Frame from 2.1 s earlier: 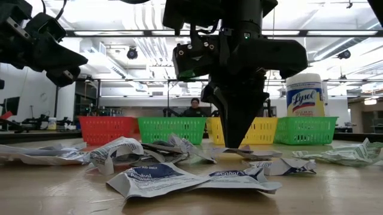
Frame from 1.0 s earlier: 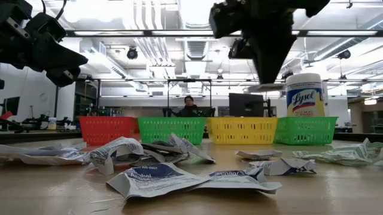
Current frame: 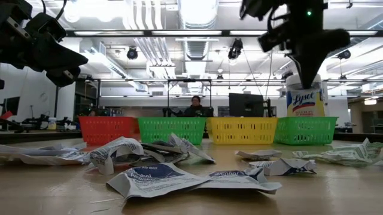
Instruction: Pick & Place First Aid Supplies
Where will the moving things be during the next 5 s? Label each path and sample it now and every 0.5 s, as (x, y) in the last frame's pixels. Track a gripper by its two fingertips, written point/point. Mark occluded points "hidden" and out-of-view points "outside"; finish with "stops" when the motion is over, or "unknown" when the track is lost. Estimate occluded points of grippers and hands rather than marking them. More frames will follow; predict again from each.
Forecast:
robot's right gripper: (307, 87)/(307, 87) (300, 82)/(300, 82) (304, 90)/(304, 90) (293, 106)/(293, 106) (296, 124)/(296, 124) (294, 127)/(294, 127) (283, 120)/(288, 120) (278, 97)/(281, 98) (271, 73)/(271, 76) (260, 65)/(256, 71) (254, 80)/(247, 88)

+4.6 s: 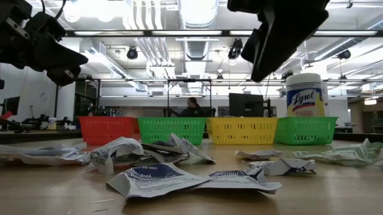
small white wipe packet: (259, 154) (259, 154) (260, 154) (260, 154) (261, 153) (264, 153) (265, 152) (263, 138) (251, 70) (259, 39) (278, 42)
robot's right gripper: (263, 73)/(257, 80) (250, 88)/(245, 95) (260, 138)/(262, 138) (259, 142)/(264, 143) (259, 164)/(265, 162) (260, 161)/(263, 160) (260, 154)/(260, 154) (260, 149)/(260, 148) (244, 77)/(245, 78) (251, 37)/(252, 38) (278, 43)/(279, 43)

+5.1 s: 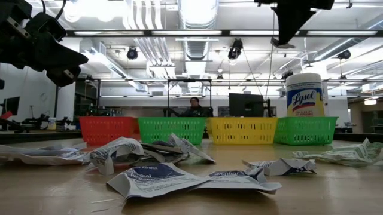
small white wipe packet: (282, 44) (296, 74) (297, 100) hidden hidden hidden hidden hidden hidden hidden hidden
robot's right gripper: (282, 45)/(283, 45) (299, 73)/(300, 72) (301, 98)/(302, 98) (297, 118)/(298, 118) (296, 121)/(297, 120) (294, 114)/(299, 112) (273, 87)/(276, 88) (226, 44)/(226, 50) (221, 73)/(218, 79) (186, 105)/(183, 112) (204, 142)/(200, 146)

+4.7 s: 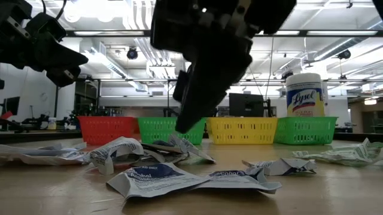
white printed wipe packet: (190, 149) (189, 148) (187, 147) (185, 146) (185, 146) (185, 146) (185, 147) (187, 148) (188, 149) (207, 131) (250, 84)
curled white packet with barcode: (114, 154) (114, 154) (114, 155) (114, 155) (114, 155) (114, 155) (112, 156) (106, 159) (100, 161) (96, 163) (96, 163)
robot's right gripper: (184, 123)/(181, 130) (202, 147)/(198, 150) (221, 157)/(217, 158) (212, 144)/(208, 145) (203, 144)/(196, 143) (198, 146)/(191, 143) (197, 149)/(191, 146) (193, 157)/(187, 152) (191, 155)/(188, 153) (209, 141)/(208, 141) (264, 83)/(263, 83)

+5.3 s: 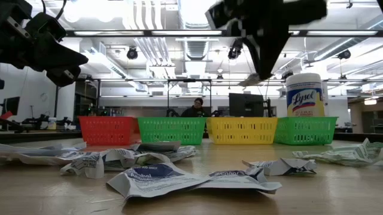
white printed wipe packet: (253, 80) (279, 87) hidden hidden hidden hidden hidden hidden hidden hidden hidden
robot's right gripper: (264, 80)/(263, 80) (292, 88)/(292, 87) (295, 98)/(295, 98) (297, 116)/(297, 116) (300, 124)/(300, 123) (297, 108)/(296, 107) (282, 80)/(280, 82) (288, 34)/(279, 44) outside/(282, 1) (314, 51)/(299, 66) (304, 84)/(287, 95)

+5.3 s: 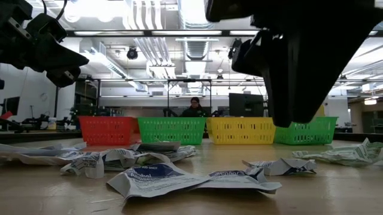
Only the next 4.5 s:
crumpled blue and white wipe packet: (282, 167) (282, 167) (281, 166) (284, 165) (285, 161) (276, 151) (276, 126) (289, 79) (302, 67) (307, 79)
robot's right gripper: (300, 123)/(285, 126) (287, 143)/(276, 142) (282, 163)/(276, 160) (286, 165)/(284, 164) (278, 162)/(277, 162) (273, 156)/(273, 156) (266, 131)/(266, 131) (281, 75)/(281, 75) (303, 69)/(303, 69) (310, 84)/(310, 84)

